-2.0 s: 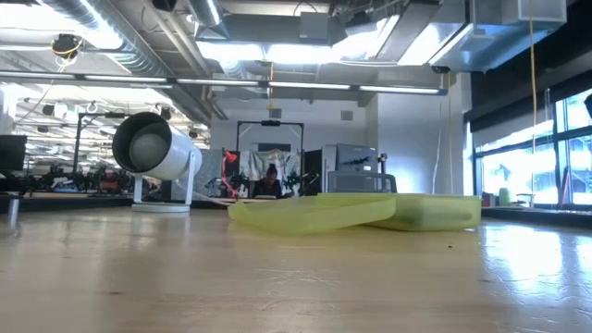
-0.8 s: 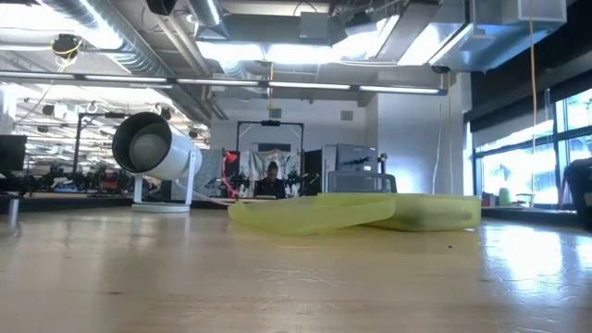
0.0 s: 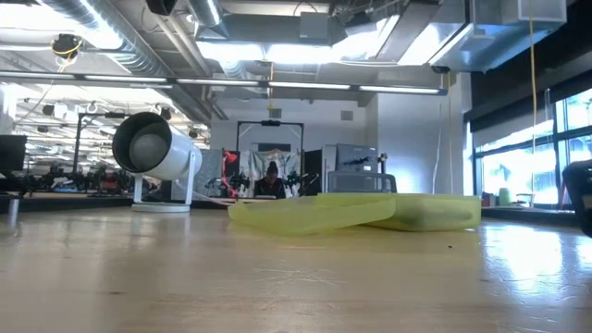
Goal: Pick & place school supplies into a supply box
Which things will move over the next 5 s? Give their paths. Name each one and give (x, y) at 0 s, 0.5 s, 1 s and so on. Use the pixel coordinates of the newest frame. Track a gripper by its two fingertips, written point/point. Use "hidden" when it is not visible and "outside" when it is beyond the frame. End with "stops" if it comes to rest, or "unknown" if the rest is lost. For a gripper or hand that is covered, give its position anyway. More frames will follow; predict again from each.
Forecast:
yellow pencil: hidden hidden hidden (476, 108) (434, 136) (407, 176) (407, 204) (410, 214) stops
robot's right gripper: outside outside outside (519, 114)/(515, 118) (427, 140)/(428, 142) (415, 172)/(416, 174) (418, 194)/(420, 195) (414, 191)/(416, 193) (409, 172)/(411, 175) (406, 116)/(406, 121) (407, 125)/(407, 129)

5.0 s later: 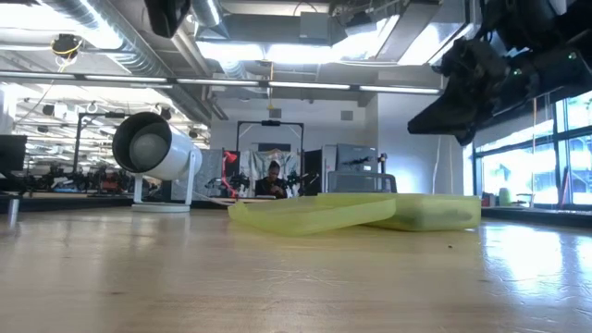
yellow pencil: (410, 214) (410, 214) (410, 214) (410, 214) (410, 214) (411, 211) (418, 204) (415, 218) (401, 220) (385, 219) (385, 219)
translucent green supply box: (355, 213) (355, 213) (355, 213) (355, 213) (355, 213) (355, 210) (353, 200) (330, 213) (315, 216) (302, 216) (302, 216)
robot's left gripper: outside (286, 14)/outside (244, 133)/(267, 104) (222, 154)/(251, 123) (197, 184)/(231, 162) (187, 227)/(225, 218) (192, 226)/(227, 220) (136, 216)/(165, 214) (85, 201)/(107, 203) (161, 94)/(191, 41) (214, 146)/(252, 65)
robot's right gripper: (407, 125)/(407, 129) (397, 116)/(397, 119) (419, 125)/(420, 128) (443, 187)/(445, 188) (432, 205)/(434, 205) (422, 207)/(424, 208) (430, 208)/(431, 210) (451, 210)/(451, 212) (451, 203)/(450, 206) (376, 121)/(374, 123) (369, 150)/(360, 148)

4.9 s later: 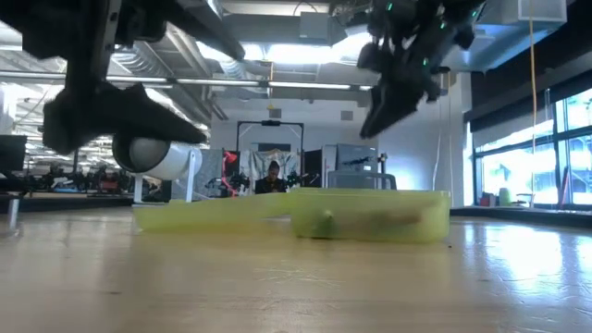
yellow pencil: (385, 219) (385, 219) (371, 220) (319, 219) (281, 213) (267, 211) stops
translucent green supply box: (302, 216) (302, 216) (290, 216) (319, 219) (301, 215) stops
robot's left gripper: (205, 132)/(240, 56) (213, 221)/(264, 172) (187, 244)/(238, 220) (175, 248)/(217, 234) (154, 223)/(169, 229) (148, 220)/(148, 230) (166, 173)/(162, 170) (177, 186)/(171, 187) (198, 207)/(191, 208) (214, 224)/(209, 224) (226, 217)/(218, 222)
robot's right gripper: (365, 134)/(360, 135) (373, 204)/(353, 192) (380, 215)/(353, 208) (431, 220)/(382, 222) (435, 212)/(382, 220) (447, 220)/(408, 226) (416, 163)/(394, 175) (406, 196)/(399, 194) (390, 221)/(383, 217) (379, 225)/(371, 223) (378, 225)/(365, 218)

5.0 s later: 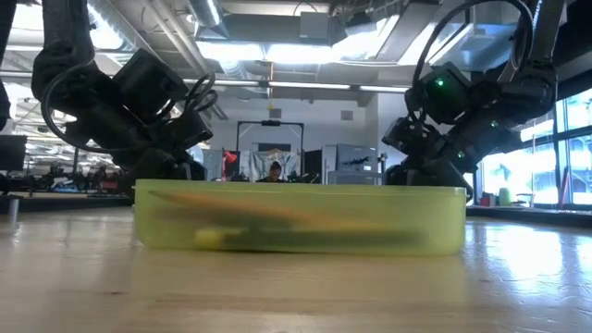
yellow pencil: (269, 211) (264, 211) (260, 211) (253, 212) (248, 212) (245, 213) (242, 214) (242, 214) (248, 214) (262, 215) (273, 216)
translucent green supply box: (300, 217) (294, 208) (293, 193) (290, 179) (288, 170) (287, 164) (286, 157) (283, 167) (288, 179) (304, 195) (316, 208)
robot's left gripper: (226, 217)/(218, 222) (235, 197)/(222, 210) (243, 153)/(237, 173) (243, 115)/(240, 133) (237, 87)/(233, 101) (231, 75)/(219, 86) (217, 67)/(197, 71) (190, 89)/(143, 78) (178, 129)/(113, 118) (183, 157)/(103, 137) (208, 177)/(132, 166)
robot's right gripper: (378, 225)/(365, 218) (367, 212)/(350, 195) (359, 188)/(343, 161) (353, 136)/(343, 115) (361, 89)/(342, 76) (370, 82)/(337, 74) (381, 68)/(339, 70) (397, 71)/(346, 91) (394, 111)/(338, 133) (418, 157)/(353, 171) (426, 167)/(360, 180)

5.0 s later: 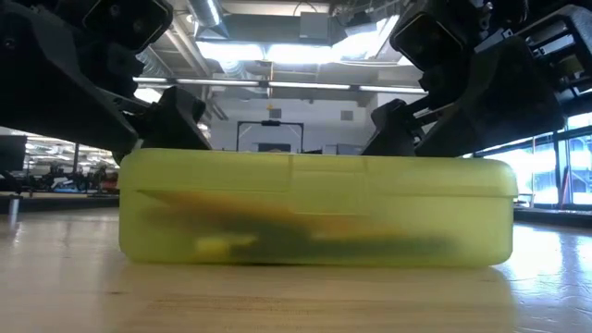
robot's left gripper: (208, 177)/(132, 166) (206, 194)/(138, 190) (213, 143)/(156, 127) (223, 87)/(198, 50) (197, 103)/(195, 77) (178, 121)/(177, 98) (169, 124)/(169, 102) (169, 113)/(168, 90) stops
robot's right gripper: (426, 167)/(360, 180) (427, 169)/(361, 182) (397, 129)/(346, 136) (400, 75)/(362, 97) (437, 55)/(414, 91) (459, 65)/(436, 102) (474, 69)/(453, 105) (468, 73)/(449, 103) stops

